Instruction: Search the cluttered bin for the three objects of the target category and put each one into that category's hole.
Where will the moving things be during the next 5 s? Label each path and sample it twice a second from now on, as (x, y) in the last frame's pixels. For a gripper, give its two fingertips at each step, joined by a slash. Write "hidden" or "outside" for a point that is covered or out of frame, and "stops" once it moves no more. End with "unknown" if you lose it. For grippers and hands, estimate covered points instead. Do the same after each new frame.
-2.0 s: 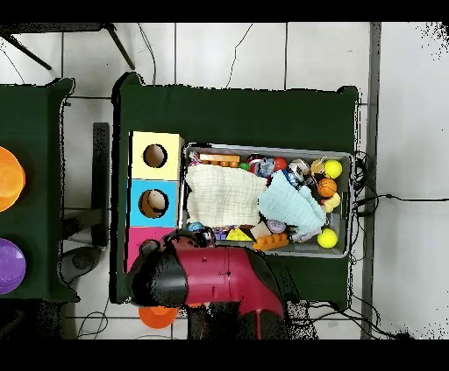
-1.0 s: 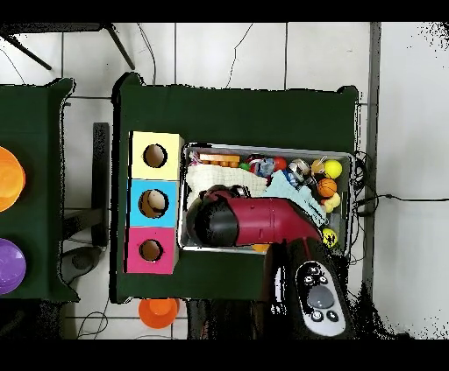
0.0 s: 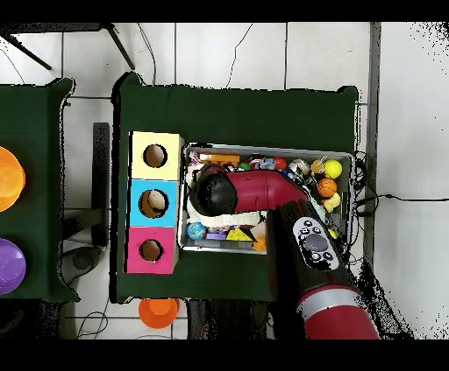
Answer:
gripper: (207, 171)/(221, 168) (204, 176)/(216, 173) (201, 171)/(214, 168) (200, 167)/(213, 164) (194, 168)/(207, 164) (195, 165)/(208, 161) (196, 161)/(209, 157) (195, 157)/(208, 154) (194, 160)/(207, 156) (194, 162)/(206, 158) (195, 157)/(207, 154)

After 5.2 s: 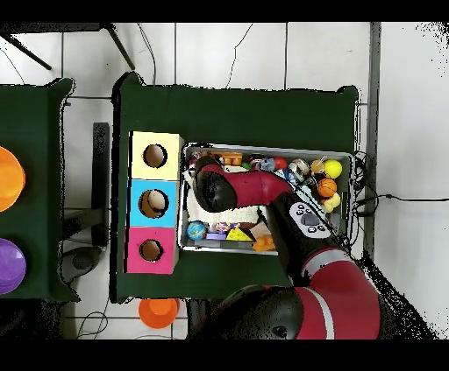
purple and white candy packet: (194, 160) (194, 160) (196, 162) (197, 165) (198, 167) (198, 170) (197, 172) (197, 173) (197, 175) (196, 180) (194, 190)
gripper: (195, 156)/(207, 153) (195, 156)/(207, 152) (195, 158)/(207, 154) (195, 169)/(206, 164) (196, 168)/(208, 165) (199, 170)/(211, 167) (203, 166)/(209, 166) (205, 165)/(206, 165) (204, 166)/(205, 166) (200, 173)/(200, 173) (194, 185)/(194, 185)

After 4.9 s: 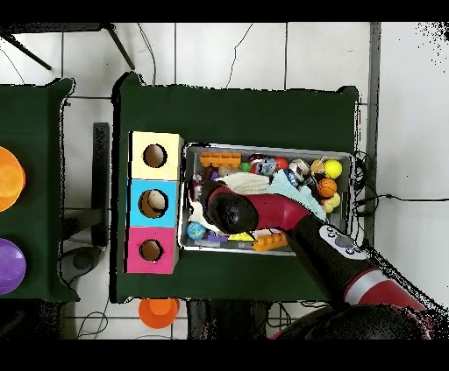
purple and white candy packet: (196, 188) (189, 198) (185, 206) (179, 207) (176, 207) (177, 208) (176, 206) hidden hidden (166, 186) (163, 155)
gripper: (196, 181)/(197, 181) (184, 196)/(185, 196) (181, 208)/(181, 208) (177, 208)/(178, 208) (176, 207)/(177, 207) (178, 207)/(178, 207) (175, 207)/(176, 206) (167, 207)/(167, 206) (160, 198)/(161, 198) (162, 182)/(163, 181) (166, 159)/(167, 159)

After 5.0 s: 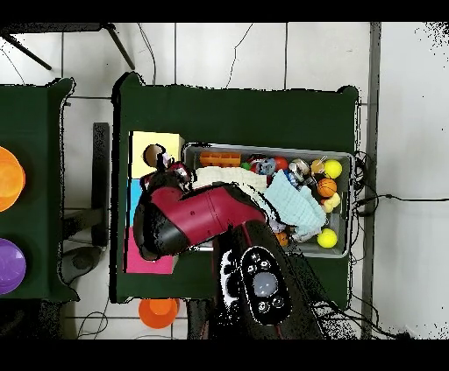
purple and white candy packet: (163, 155) (158, 158) (153, 163) (147, 166) (136, 169) (130, 174) (136, 179) (143, 179) (141, 165) (140, 146) (142, 141)
gripper: (166, 159)/(167, 159) (159, 160)/(160, 160) (155, 163)/(156, 163) (146, 163)/(147, 163) (134, 167)/(135, 166) (126, 171)/(127, 170) (138, 177)/(138, 176) (145, 177)/(145, 177) (142, 162)/(143, 162) (142, 140)/(142, 139) (143, 136)/(144, 135)

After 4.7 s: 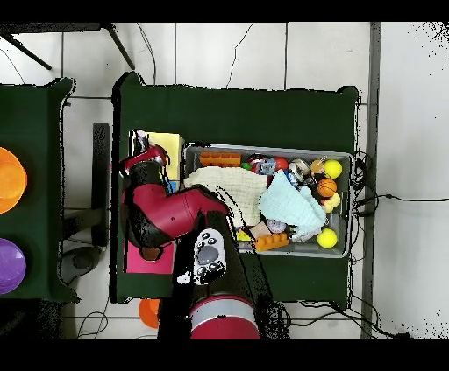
purple and white candy packet: (140, 139) (144, 142) (145, 142) (145, 142) (145, 142) (145, 142) (146, 142) (147, 143) (147, 145) (149, 153) (151, 157)
gripper: (142, 136)/(143, 135) (145, 138)/(145, 138) (145, 139)/(146, 139) (146, 139)/(147, 138) (145, 138)/(146, 137) (145, 138)/(146, 137) (146, 138)/(147, 137) (147, 138)/(148, 137) (147, 139)/(148, 138) (149, 150)/(149, 150) (151, 156)/(151, 155)

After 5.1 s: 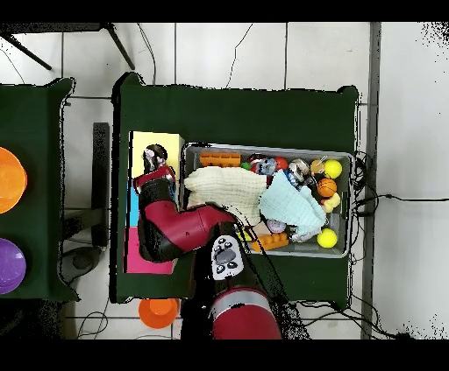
gripper: (151, 156)/(151, 155) (151, 155)/(151, 155) (151, 155)/(152, 155) (149, 156)/(162, 151) (149, 156)/(162, 151) (149, 157)/(162, 151) (143, 164)/(155, 158) (139, 171)/(151, 165) stops

